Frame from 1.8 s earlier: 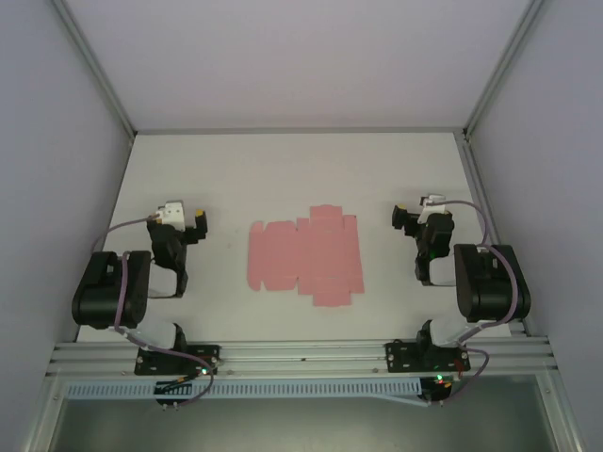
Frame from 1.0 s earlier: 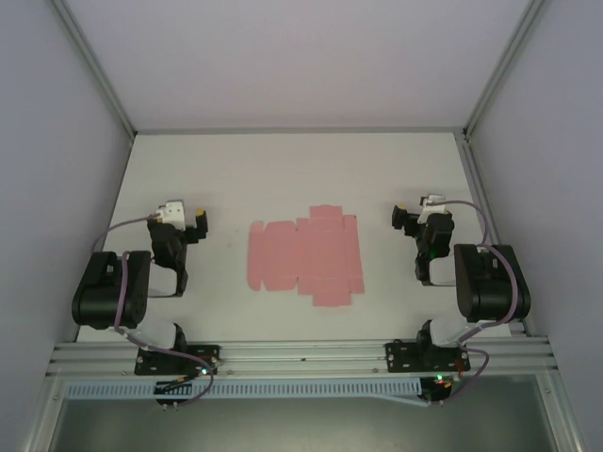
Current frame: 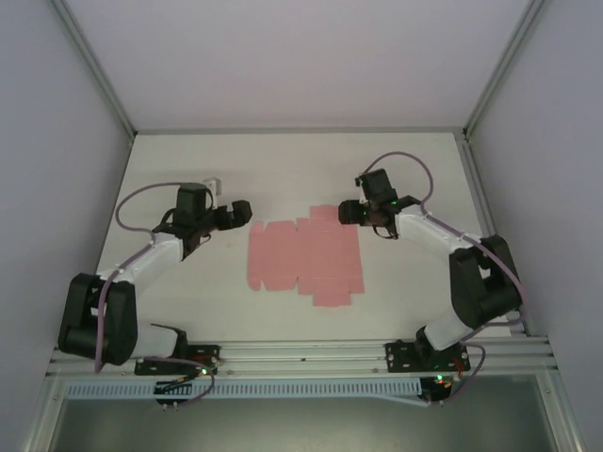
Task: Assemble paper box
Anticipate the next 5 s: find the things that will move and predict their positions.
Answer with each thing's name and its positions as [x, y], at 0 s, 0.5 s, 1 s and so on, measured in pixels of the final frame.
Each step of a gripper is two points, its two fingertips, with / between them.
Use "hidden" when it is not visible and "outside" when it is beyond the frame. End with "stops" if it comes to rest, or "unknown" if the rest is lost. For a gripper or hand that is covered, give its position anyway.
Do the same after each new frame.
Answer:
pink paper box: [308, 255] [308, 255] [312, 254] [316, 252] [309, 253] [307, 253] [308, 252] [301, 211] [308, 177] [319, 168] [316, 167]
robot's left gripper: [219, 212]/[247, 206] [240, 235]/[264, 227] [250, 240]/[271, 234] [267, 234]/[284, 227] [269, 236]/[286, 231] [244, 232]/[267, 228] [252, 249]/[261, 247] [264, 207]/[264, 207] [264, 182]/[264, 182] [259, 186]/[259, 186] [256, 183]/[256, 183]
robot's right gripper: [344, 209]/[364, 209] [343, 233]/[356, 233] [346, 233]/[357, 234] [346, 233]/[357, 234] [344, 231]/[355, 232] [345, 231]/[356, 232] [344, 231]/[355, 232] [350, 217]/[370, 219] [363, 195]/[384, 189] [364, 180]/[369, 175] [364, 177]/[365, 174]

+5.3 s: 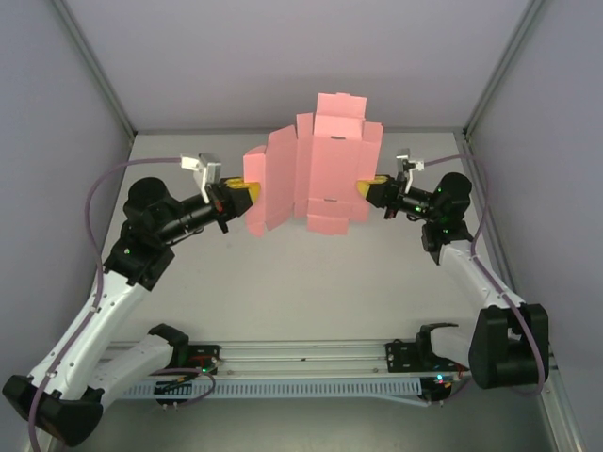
pink paper box: [315, 169] [298, 206] [314, 246] [318, 266] [314, 266] [310, 263] [307, 258] [307, 252] [307, 246] stops
robot's left gripper: [257, 184]/[257, 184] [210, 194]/[243, 194] [207, 204]/[241, 202] [234, 205]/[265, 204] [249, 212]/[279, 214] [262, 212]/[292, 218] [260, 207]/[293, 204] [210, 218]/[242, 209] [229, 235]/[258, 230] [254, 233]/[282, 235] [262, 231]/[293, 234]
robot's right gripper: [359, 182]/[359, 182] [340, 207]/[340, 207] [346, 223]/[346, 223] [333, 222]/[333, 222] [327, 220]/[327, 220] [327, 223]/[327, 222] [327, 214]/[327, 214] [331, 213]/[331, 212] stops

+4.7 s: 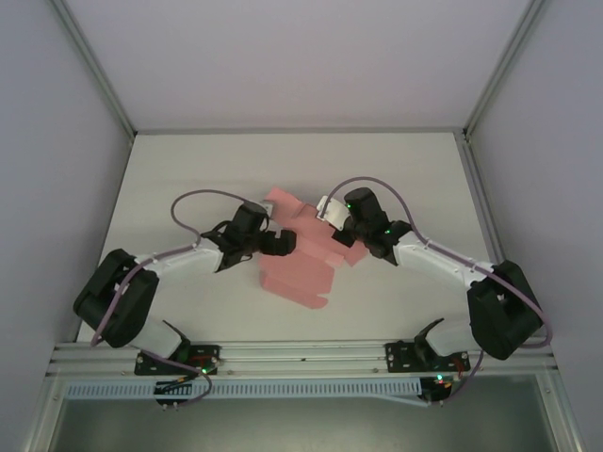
pink paper box: [307, 246] [314, 243] [320, 241] [322, 245] [323, 249] [323, 249] [328, 240] [326, 244] [327, 247] [328, 250] [329, 254]
robot's left gripper: [262, 233]/[292, 236] [254, 231]/[285, 234] [226, 224]/[257, 220] [274, 249]/[286, 249] [289, 258]/[290, 258] [289, 258]/[290, 258] [249, 218]/[277, 215] [231, 186]/[260, 181] [260, 212]/[280, 214] [288, 218]/[300, 224] [297, 227]/[306, 234]

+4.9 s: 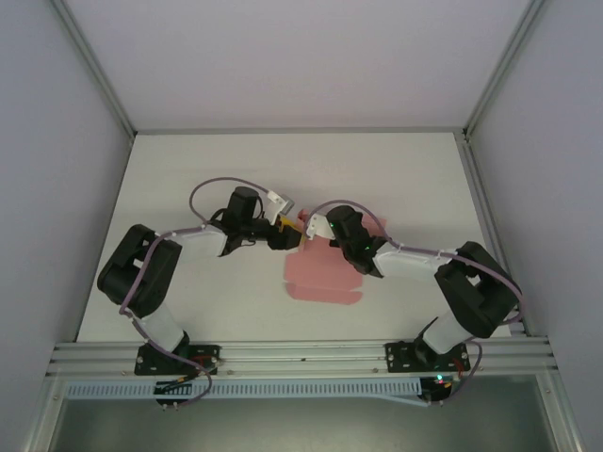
pink paper box: [329, 253] [330, 256] [331, 259] [332, 263] [331, 268] [330, 273] [330, 277] [333, 278] [334, 277] [329, 279] [324, 282]
robot's left gripper: [297, 227]/[306, 235] [298, 238]/[307, 246] [299, 243]/[306, 250] [300, 236]/[311, 244] [299, 243]/[307, 251] [302, 239]/[311, 248] [301, 244]/[309, 254] [303, 249]/[313, 261] [308, 246]/[313, 251] [303, 247]/[314, 258] [292, 244]/[305, 259]
robot's right gripper: [337, 211]/[337, 211] [337, 224]/[337, 224] [338, 226]/[338, 226] [339, 227]/[339, 226] [340, 228]/[340, 228] [340, 233]/[340, 233] stops

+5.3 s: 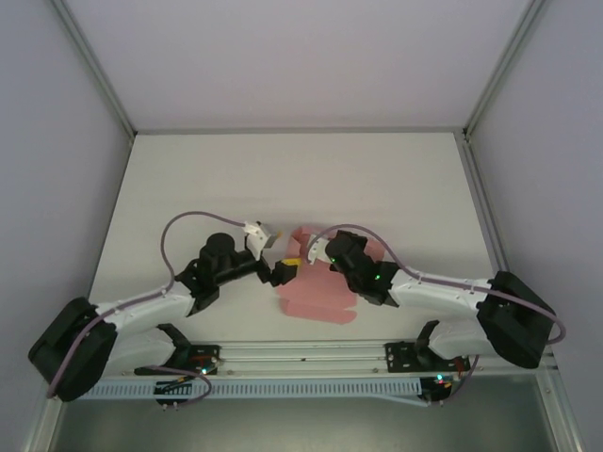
pink paper box: [327, 272] [328, 266] [329, 260] [331, 262] [331, 263] [330, 258] [325, 252] [317, 249] [310, 247] stops
robot's left gripper: [281, 234]/[300, 258] [256, 228]/[274, 235] [293, 225]/[301, 235] [301, 233]/[309, 242] [308, 227]/[311, 229] [308, 224]/[308, 224] [305, 225]/[305, 225] [297, 210]/[297, 210] [289, 211]/[289, 211] stops
robot's right gripper: [338, 231]/[338, 231] [333, 222]/[333, 221] [335, 221]/[335, 221] [337, 224]/[337, 224] [343, 226]/[344, 226] [340, 226]/[342, 223] [347, 227]/[354, 215] [341, 211]/[342, 211] [336, 211]/[337, 211] [330, 219]/[355, 188] [359, 207]/[397, 186]

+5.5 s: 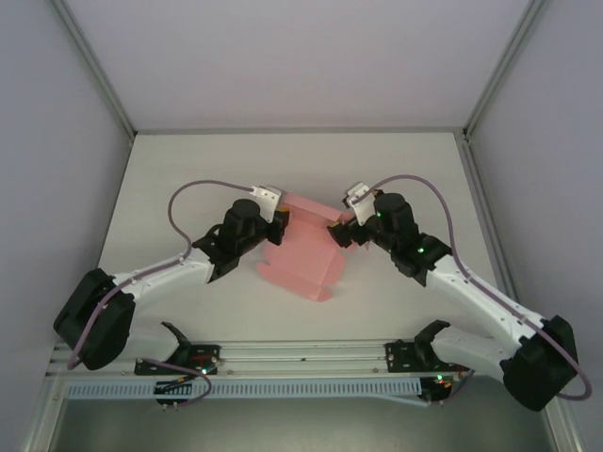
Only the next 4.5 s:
pink paper box: [308, 245] [313, 235] [314, 230] [312, 230] [309, 231] [308, 233] [303, 234] [298, 234] [303, 232] [303, 226]
robot's left gripper: [288, 209]/[288, 209] [287, 205]/[287, 205] [282, 201]/[282, 201] [281, 202]/[281, 202] [280, 202]/[280, 202] [273, 201]/[273, 201] [269, 203]/[269, 203] [271, 205]/[271, 205] [276, 208]/[276, 208] [268, 202]/[268, 202]
robot's right gripper: [333, 217]/[362, 195] [342, 205]/[376, 188] [364, 221]/[400, 211] [355, 213]/[389, 203] [334, 208]/[364, 194] [357, 203]/[392, 192] [363, 193]/[391, 186] [328, 221]/[339, 205] [317, 214]/[329, 203] [320, 185]/[322, 184]

